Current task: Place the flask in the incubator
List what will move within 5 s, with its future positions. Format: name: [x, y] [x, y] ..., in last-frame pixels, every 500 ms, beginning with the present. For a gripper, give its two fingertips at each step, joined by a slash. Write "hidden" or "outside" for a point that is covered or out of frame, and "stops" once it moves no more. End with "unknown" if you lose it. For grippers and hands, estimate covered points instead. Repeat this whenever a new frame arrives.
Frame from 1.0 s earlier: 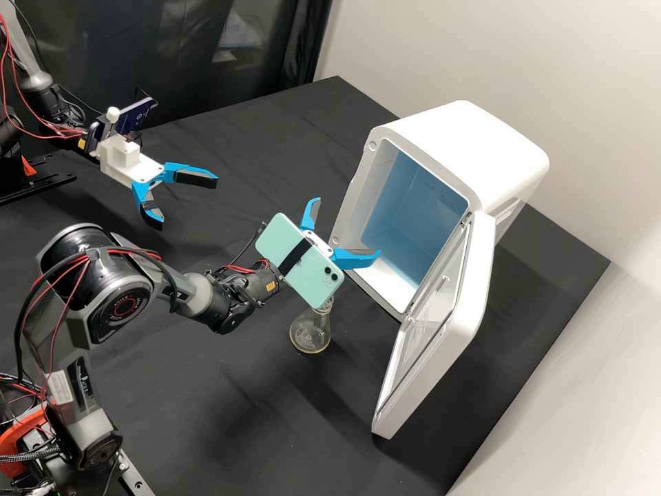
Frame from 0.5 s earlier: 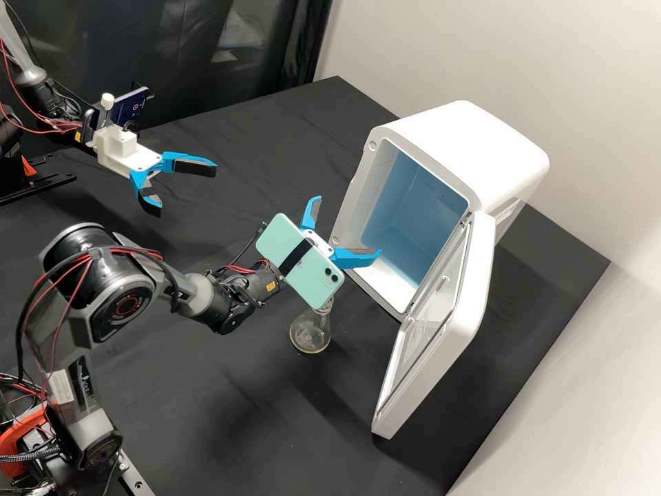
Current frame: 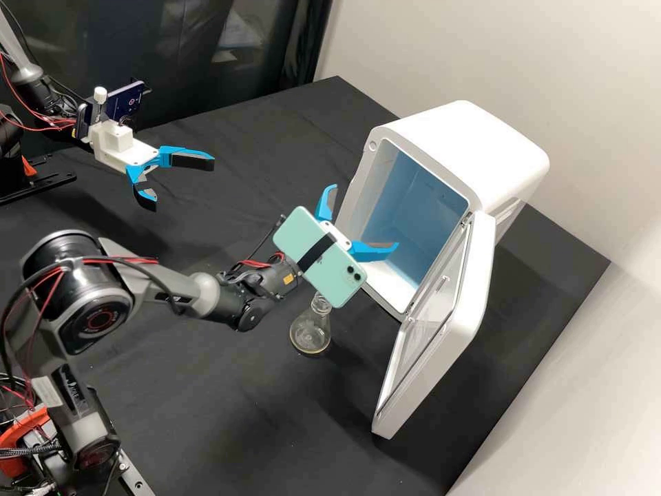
robot's left gripper: [147, 198]/[205, 162] [154, 203]/[208, 167] [153, 204]/[208, 166] [154, 202]/[207, 162] [154, 202]/[207, 162] [155, 204]/[207, 164] [161, 204]/[210, 162] [170, 201]/[213, 158] [173, 203]/[214, 158] [175, 206]/[215, 162] [179, 209]/[216, 163]
robot's right gripper: [393, 248]/[346, 199] [368, 260]/[317, 214] [345, 287]/[297, 240] [359, 339]/[320, 284] [357, 354]/[320, 304] [350, 338]/[324, 308] [347, 332]/[320, 303] [345, 330]/[319, 301] [347, 327]/[321, 297] [377, 273]/[349, 238] [410, 258]/[388, 225]

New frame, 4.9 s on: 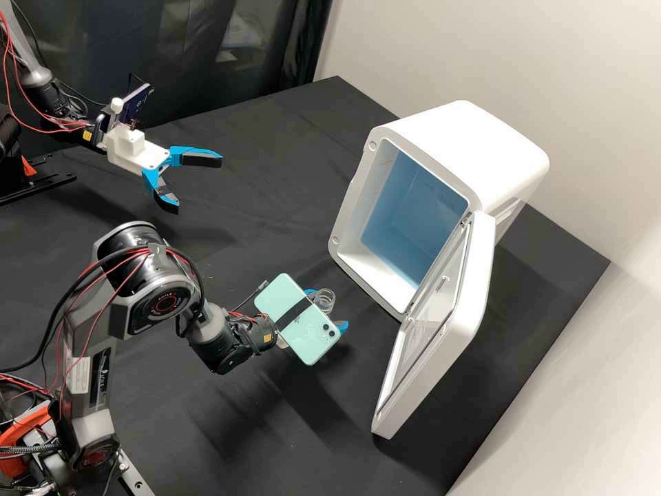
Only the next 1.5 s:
clear glass flask: [314, 323] [315, 320] [321, 307] [335, 281]
robot's right gripper: [345, 330]/[319, 301] [346, 330]/[319, 301] [374, 283]/[347, 247] [403, 259]/[380, 226]

